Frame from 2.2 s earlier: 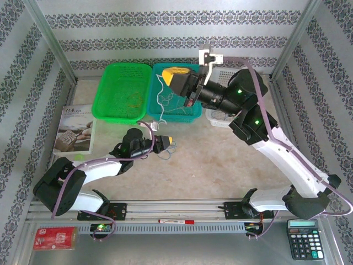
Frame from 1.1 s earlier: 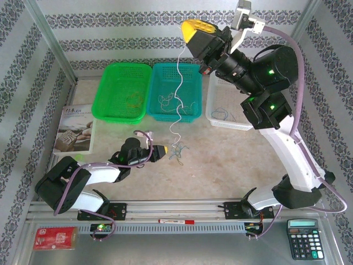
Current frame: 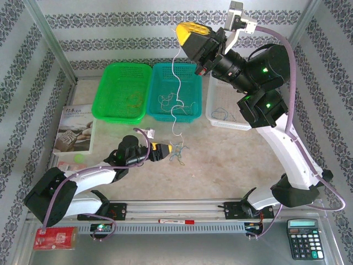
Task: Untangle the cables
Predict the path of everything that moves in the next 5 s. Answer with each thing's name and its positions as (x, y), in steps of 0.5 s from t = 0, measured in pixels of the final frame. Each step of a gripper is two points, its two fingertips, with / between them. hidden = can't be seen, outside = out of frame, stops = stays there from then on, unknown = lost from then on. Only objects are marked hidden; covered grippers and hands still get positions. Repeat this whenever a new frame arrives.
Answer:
white cable: (178, 92) (179, 94) (181, 95) (183, 95) (184, 96) (183, 96) (178, 96) (188, 91) (197, 86) (203, 81) (204, 80)
robot's left gripper: (164, 146)/(171, 147) (171, 154)/(178, 156) (176, 152)/(178, 152) (174, 154)/(174, 154) (170, 151)/(175, 153) (175, 149)/(181, 152) (179, 149)/(180, 149) (173, 154)/(173, 154) (172, 154)/(172, 154) stops
robot's right gripper: (178, 28)/(178, 28) (175, 31)/(175, 31) (174, 34)/(174, 34) (184, 33)/(185, 33) (184, 35)/(184, 34) (183, 35)/(183, 35) (178, 40)/(178, 40) (196, 29)/(196, 29) (225, 3)/(225, 3) outside outside

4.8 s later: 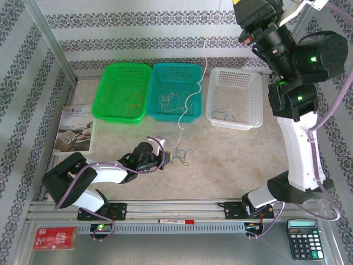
white cable: (200, 81) (210, 79) (208, 75) (197, 69) (171, 60) (185, 70) (187, 61) (182, 68) (177, 78) (173, 87) (172, 95)
yellow cable: (181, 157) (181, 158) (180, 159) (179, 158) (177, 157) (173, 155) stops
blue cable: (180, 154) (179, 155) (178, 154) (177, 153) (175, 151) (171, 151) (169, 151) stops
robot's left gripper: (171, 155)/(171, 155) (170, 155)/(170, 155) (170, 156)/(170, 156) (169, 151)/(169, 151) (169, 151)/(169, 151) (167, 150)/(167, 150) stops
robot's right gripper: outside outside outside outside outside outside (177, 7)/(177, 7) outside (175, 14)/(175, 14) (169, 65)/(174, 66) (173, 65)/(180, 65)

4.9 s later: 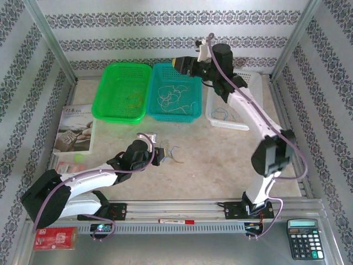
yellow cable: (171, 154) (169, 152) (173, 161) (169, 158) (169, 158) (169, 158) (169, 158) (170, 158) (171, 158) (173, 158) (175, 152)
blue cable: (168, 152) (167, 153) (170, 166) (173, 169) stops
robot's left gripper: (164, 150)/(165, 150) (164, 147)/(164, 148) (153, 148)/(164, 150) (144, 125)/(162, 127) (157, 137)/(174, 140) (155, 150)/(166, 151) (155, 155)/(162, 156) (156, 154)/(162, 154) (159, 153)/(159, 153) (165, 143)/(165, 143) (170, 138)/(170, 138)
robot's right gripper: (173, 62)/(180, 62) (175, 126)/(183, 124) (183, 139)/(191, 138) (184, 139)/(192, 138) (191, 136)/(199, 136) (187, 143)/(195, 142) (185, 147)/(193, 146) (186, 149)/(193, 148) (185, 149)/(193, 149) (177, 153)/(185, 151) (168, 150)/(176, 147)

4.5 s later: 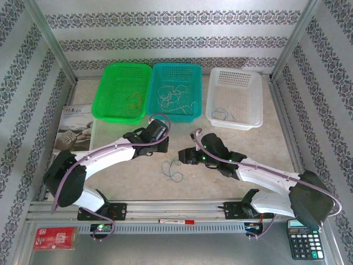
yellow cable: (173, 158) (175, 152) (178, 145) (180, 139) (181, 143) (182, 148) (181, 147) (176, 139) (186, 141) (189, 143) (188, 144)
robot's left gripper: (164, 144)/(164, 144) (170, 139)/(170, 139) (171, 134)/(171, 134) (172, 134)/(172, 134) (173, 135)/(173, 135) (173, 133)/(174, 133) (173, 134)/(173, 134) (152, 125)/(152, 125) (136, 115)/(136, 115) (129, 93)/(129, 93) (138, 125)/(144, 124)
robot's right gripper: (178, 154)/(186, 152) (169, 150)/(177, 147) (169, 147)/(177, 144) (177, 143)/(184, 140) (181, 141)/(189, 138) (179, 143)/(185, 141) (179, 146)/(179, 146) (195, 138)/(195, 138) (196, 140)/(198, 140) (195, 136)/(197, 136) (187, 149)/(193, 148)

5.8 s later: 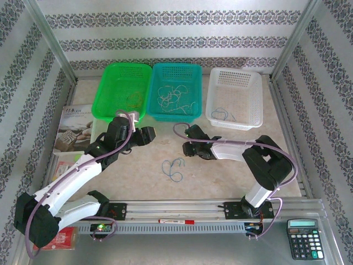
yellow cable: (189, 144) (185, 140) (182, 135) (177, 134) (172, 136) (166, 132) (135, 107) (125, 104) stops
robot's left gripper: (145, 133)/(154, 131) (145, 132)/(155, 131) (147, 131)/(158, 128) (160, 125)/(170, 123) (169, 125)/(174, 124) (170, 117)/(171, 117) (126, 80)/(126, 80) (111, 84)/(126, 81) (132, 107)/(148, 104) (141, 135)/(156, 131) (142, 133)/(156, 129)
robot's right gripper: (186, 148)/(192, 147) (189, 147)/(189, 147) (182, 136)/(183, 136) (173, 139)/(173, 139) (170, 141)/(170, 141) (169, 140)/(175, 137) (185, 134)/(193, 132) (182, 147)/(190, 145) (180, 157)/(187, 155) (178, 164)/(186, 161) (176, 163)/(179, 162)

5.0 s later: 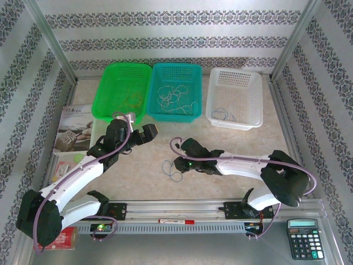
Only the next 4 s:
blue cable: (173, 169) (176, 157) (175, 149) (175, 145) (177, 147) (174, 147) (177, 148) (180, 147) (180, 145)
robot's left gripper: (142, 133)/(156, 129) (143, 134)/(158, 130) (147, 131)/(160, 127) (152, 131)/(163, 128) (157, 133)/(167, 131) (159, 138)/(168, 136) (167, 140)/(174, 139) stops
robot's right gripper: (176, 163)/(179, 162) (177, 145)/(177, 145) (177, 135)/(178, 135) (179, 133)/(179, 133) (178, 133)/(178, 133) (178, 132)/(178, 132) stops

